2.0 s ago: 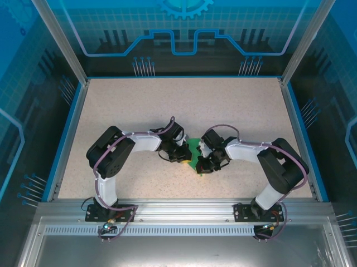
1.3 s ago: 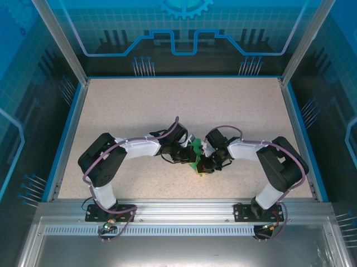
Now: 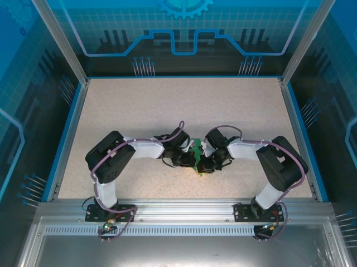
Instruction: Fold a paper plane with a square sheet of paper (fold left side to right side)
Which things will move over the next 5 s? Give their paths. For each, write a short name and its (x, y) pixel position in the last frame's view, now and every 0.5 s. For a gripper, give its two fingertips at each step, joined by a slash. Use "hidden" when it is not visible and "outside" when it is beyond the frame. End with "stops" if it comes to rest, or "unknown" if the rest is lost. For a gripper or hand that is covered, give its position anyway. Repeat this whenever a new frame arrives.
robot's left gripper: (193, 166)/(193, 166) (189, 162)/(189, 162) (181, 154)/(181, 154) (169, 148)/(176, 147) (175, 159)/(182, 156) (183, 154)/(187, 152) (185, 152)/(188, 150) (186, 151)/(189, 149) (184, 153)/(188, 150) (175, 146)/(182, 140) (166, 150)/(172, 145)
robot's right gripper: (199, 173)/(199, 173) (198, 171)/(198, 171) (198, 170)/(198, 170) (199, 163)/(203, 162) (199, 157)/(206, 155) (193, 167)/(199, 162) (191, 165)/(197, 159) (192, 164)/(198, 158) (194, 162)/(196, 160) (194, 165)/(195, 165) (193, 166)/(193, 166)

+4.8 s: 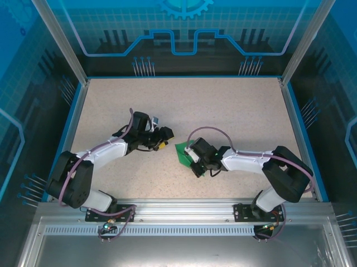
robot's left gripper: (167, 143)/(174, 137) (173, 157)/(177, 154) (181, 158)/(185, 155) (185, 158)/(189, 156) stops
robot's right gripper: (194, 167)/(194, 167) (194, 165)/(194, 165) (194, 165)/(194, 165) (195, 165)/(195, 165) (196, 166)/(196, 166) (194, 162)/(197, 162) (194, 161)/(195, 161) (197, 161)/(197, 161) stops

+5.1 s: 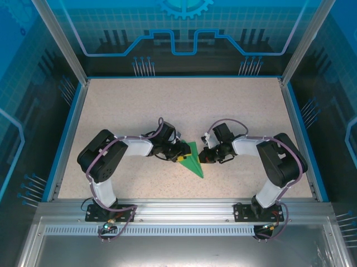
robot's left gripper: (185, 158)/(191, 154) (189, 150)/(192, 149) (192, 152)/(195, 150) (190, 155)/(193, 153) stops
robot's right gripper: (199, 161)/(199, 161) (199, 161)/(199, 161) (198, 162)/(198, 162) (198, 162)/(198, 162) (197, 160)/(200, 160) (196, 170)/(198, 170) (197, 173)/(199, 174) (197, 174)/(200, 175) (202, 180)/(202, 180) (199, 171)/(199, 171) (198, 172)/(198, 172)

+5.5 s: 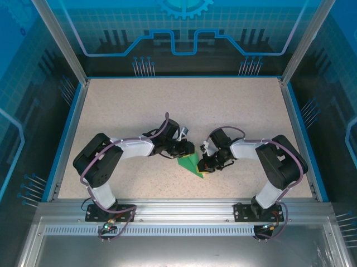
green paper sheet: (189, 157) (189, 157) (189, 157) (189, 157) (189, 157) (189, 157) (190, 158) (191, 158) (191, 158) (190, 145) (190, 125)
robot's left gripper: (192, 154)/(195, 153) (195, 161)/(197, 160) (194, 164)/(195, 164) (192, 160)/(192, 160) (183, 150)/(184, 150) (176, 142)/(176, 142) (165, 140)/(169, 137) (177, 155)/(183, 151) (185, 154)/(189, 151) (192, 144)/(192, 144) (189, 112)/(189, 112)
robot's right gripper: (198, 172)/(198, 172) (198, 172)/(198, 172) (198, 172)/(198, 172) (199, 172)/(199, 172) (199, 172)/(199, 172) (199, 172)/(199, 172) (197, 166)/(201, 166) (202, 148)/(214, 148) (205, 148)/(218, 149) (209, 143)/(218, 146) (209, 130)/(212, 135)

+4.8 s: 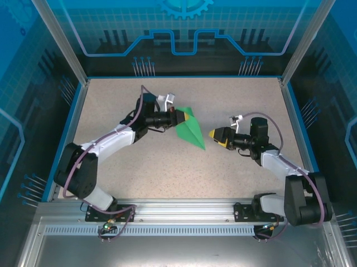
green paper sheet: (190, 126) (191, 123) (193, 123) (194, 126) (194, 136) (196, 145) (198, 151) (198, 156) (199, 154) (197, 154) (194, 155)
robot's left gripper: (188, 118)/(188, 118) (190, 113)/(190, 113) (191, 114)/(191, 114) (181, 118)/(186, 116) (154, 121)/(163, 120) (143, 125)/(153, 123) (146, 128)/(157, 126) (167, 143)/(175, 139) (186, 147)/(193, 143) (192, 144)/(192, 144) (187, 144)/(187, 144)
robot's right gripper: (210, 134)/(215, 139) (201, 129)/(203, 134) (194, 131)/(195, 133) (198, 133)/(198, 133) (202, 141)/(203, 140) (203, 148)/(203, 148) (198, 167)/(203, 156) (198, 158)/(215, 149) (206, 149)/(220, 149) (206, 147)/(218, 147) (199, 143)/(208, 143)

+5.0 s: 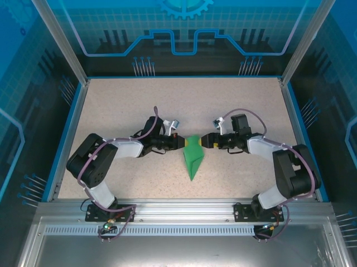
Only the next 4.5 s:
robot's left gripper: (187, 144)/(187, 144) (187, 144)/(187, 144) (187, 144)/(187, 144) (182, 145)/(187, 145) (187, 157)/(195, 161) (193, 160)/(203, 166) (191, 163)/(196, 166) (194, 165)/(196, 166) (195, 167)/(196, 167) (198, 163)/(198, 163)
robot's right gripper: (199, 142)/(207, 143) (197, 142)/(200, 143) (198, 143)/(199, 143) (201, 145)/(201, 145) (204, 143)/(204, 143) (202, 143)/(202, 143) (202, 144)/(202, 144) (202, 145)/(202, 145) (207, 131)/(213, 134) (217, 142)/(227, 146)

